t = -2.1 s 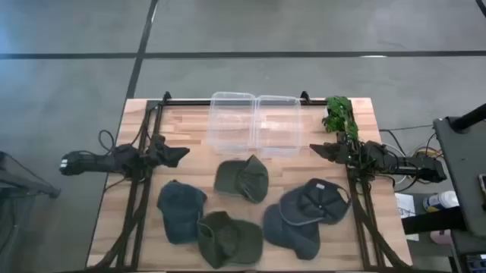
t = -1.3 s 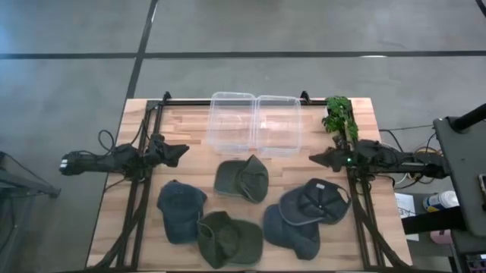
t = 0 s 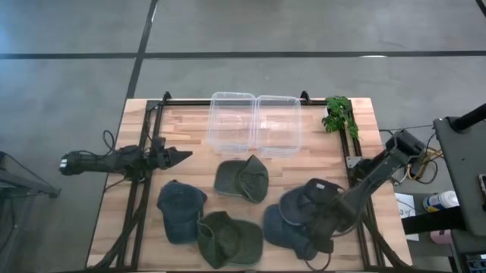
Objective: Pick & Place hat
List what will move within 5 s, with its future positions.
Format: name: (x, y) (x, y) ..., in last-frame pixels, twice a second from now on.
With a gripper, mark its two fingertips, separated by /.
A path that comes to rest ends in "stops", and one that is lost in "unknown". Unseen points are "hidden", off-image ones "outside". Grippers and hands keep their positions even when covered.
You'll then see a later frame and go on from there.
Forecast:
navy baseball cap: (314, 202) (314, 202) (315, 201) (312, 194) (296, 183) (293, 209) (294, 223) (296, 237) (295, 236) stops
robot's left gripper: (194, 156)/(194, 156) (195, 158)/(195, 158) (194, 155)/(193, 155) (195, 151)/(194, 151) (208, 158)/(207, 158) (233, 175)/(231, 177) (252, 190)/(250, 193) (262, 202)/(259, 205) (273, 204)/(270, 209) (276, 207)/(273, 212) (272, 204)/(269, 209)
robot's right gripper: (314, 231)/(314, 222) (302, 226)/(303, 215) (301, 219)/(301, 218) (304, 194)/(304, 194) (307, 179)/(307, 179) (312, 208)/(311, 208) (314, 220)/(314, 220) (302, 234)/(302, 234) (299, 228)/(299, 227) (295, 222)/(295, 222) (297, 221)/(297, 221)

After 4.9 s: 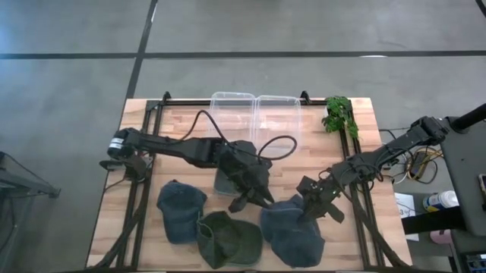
navy baseball cap: (295, 232) (293, 231) (291, 229) (280, 219) (276, 196) (274, 184) (280, 188) (280, 194) (282, 198) (282, 198) (281, 194)
navy baseball cap: (291, 222) (291, 221) (292, 221) (292, 221) (292, 221) (292, 221) (292, 221) (292, 221) (293, 218) (295, 213) (295, 208)
robot's left gripper: (272, 204)/(269, 209) (276, 207)/(274, 212) (277, 212)/(276, 214) (261, 213)/(261, 213) (259, 196)/(259, 196) (254, 195)/(254, 195) (258, 204)/(258, 205) (265, 210)/(265, 210) (272, 216)/(272, 216) (275, 212)/(275, 212) (274, 206)/(273, 206)
robot's right gripper: (298, 223)/(298, 222) (294, 217)/(294, 217) (292, 214)/(292, 214) (297, 212)/(296, 210) (305, 180)/(306, 178) (313, 160)/(315, 160) (308, 170)/(311, 169) (292, 183)/(294, 182) (285, 200)/(286, 199) (278, 211)/(280, 209) (276, 203)/(279, 200)

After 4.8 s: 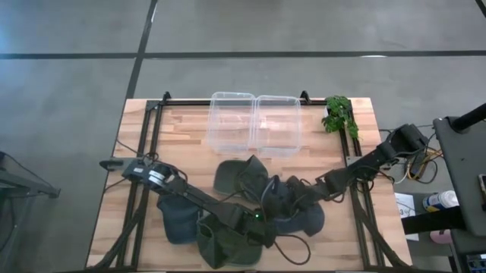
navy baseball cap: (282, 199) (279, 188) (287, 184) (293, 183) (296, 183) (295, 178) (289, 163) (277, 133) (255, 120) (234, 114) (232, 121)
navy baseball cap: (295, 212) (295, 202) stops
robot's left gripper: (274, 211)/(274, 212) (276, 198)/(276, 198) (287, 192)/(287, 192) (289, 194)/(289, 195) (293, 193)/(293, 193) (294, 191)/(294, 191) (287, 179)/(287, 179) (276, 149)/(276, 149) (262, 125)/(262, 126) (232, 125)/(232, 126) (233, 128)/(233, 128)
robot's right gripper: (277, 206)/(279, 204) (282, 196)/(284, 193) (294, 185)/(296, 182) (301, 186)/(304, 182) (304, 193)/(305, 185) (309, 191)/(309, 180) (319, 169)/(321, 157) (320, 171)/(322, 159) (324, 170)/(326, 160) (327, 167)/(329, 157) (333, 171)/(334, 162)

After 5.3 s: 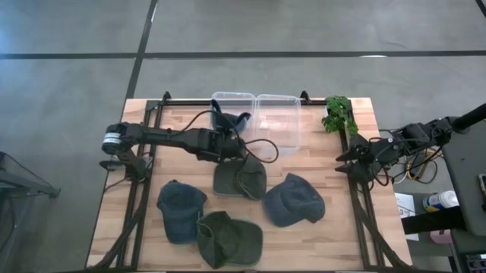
navy baseball cap: (230, 124) (232, 134) (230, 139) stops
olive green cap: (229, 240) (229, 240) (229, 240) (229, 240) (229, 240) (229, 240) (229, 240) (229, 240) (229, 238) (231, 234) (233, 230)
robot's left gripper: (228, 131)/(228, 131) (230, 141)/(230, 142) (231, 147)/(230, 148) (230, 141)/(229, 145) (226, 145)/(225, 150) (228, 173)/(226, 177) (243, 204)/(241, 208) (270, 210)/(268, 213) (269, 209)/(267, 212) (264, 210)/(262, 213) (270, 202)/(268, 205)
robot's right gripper: (335, 170)/(336, 161) (334, 171)/(335, 162) (334, 171)/(335, 163) (334, 171)/(335, 163) (334, 172)/(335, 163) (332, 185)/(333, 177) (324, 204)/(324, 195) (317, 208)/(318, 198) (313, 211)/(315, 201) stops

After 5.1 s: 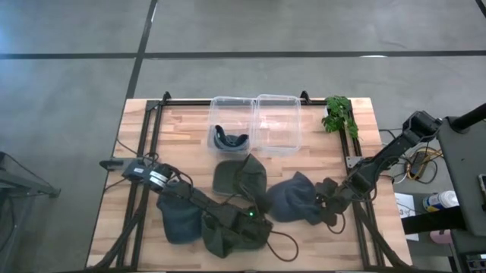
navy baseball cap: (295, 199) (299, 202) (304, 205) (303, 204) (294, 195) (288, 188) (291, 189) (298, 194) (304, 197) (299, 196) (295, 195)
robot's left gripper: (271, 202)/(270, 205) (287, 201)/(285, 204) (292, 206)/(291, 206) (280, 199)/(280, 199) (259, 187)/(259, 187) (267, 188)/(267, 188) (266, 184)/(266, 184) (272, 194)/(273, 194) (286, 198)/(286, 198) (278, 194)/(278, 194) (276, 200)/(276, 200)
robot's right gripper: (314, 213)/(315, 204) (312, 220)/(311, 210) (311, 222)/(310, 212) (316, 206)/(315, 195) (320, 170)/(322, 159) (320, 179)/(325, 171) (311, 189)/(314, 182) (303, 191)/(305, 184) (301, 197)/(305, 189) (300, 196)/(302, 187) (311, 196)/(313, 187)

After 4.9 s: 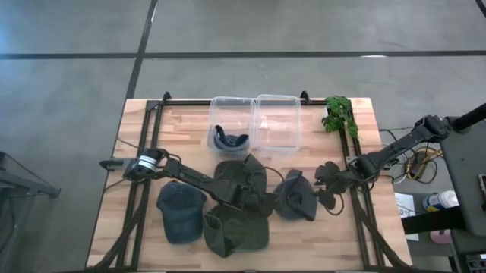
navy baseball cap: (295, 196) (297, 191) (296, 190) (295, 174) (289, 155) (284, 137) (280, 122) (281, 121) (286, 125) stops
robot's left gripper: (276, 200)/(276, 200) (283, 195)/(283, 195) (281, 195)/(281, 195) (278, 182)/(278, 182) (268, 143)/(268, 143) (270, 134)/(270, 134) (271, 136)/(271, 136) (271, 136)/(271, 136) (274, 139)/(274, 139) (276, 143)/(276, 143) (270, 149)/(273, 148)
robot's right gripper: (313, 195)/(314, 186) (303, 203)/(304, 194) (306, 201)/(307, 192) (322, 176)/(322, 166) (322, 165)/(324, 157) (317, 169)/(320, 161) (306, 155)/(310, 151) (297, 144)/(302, 146) (288, 140)/(293, 144) (291, 142)/(291, 142) (294, 140)/(294, 140)

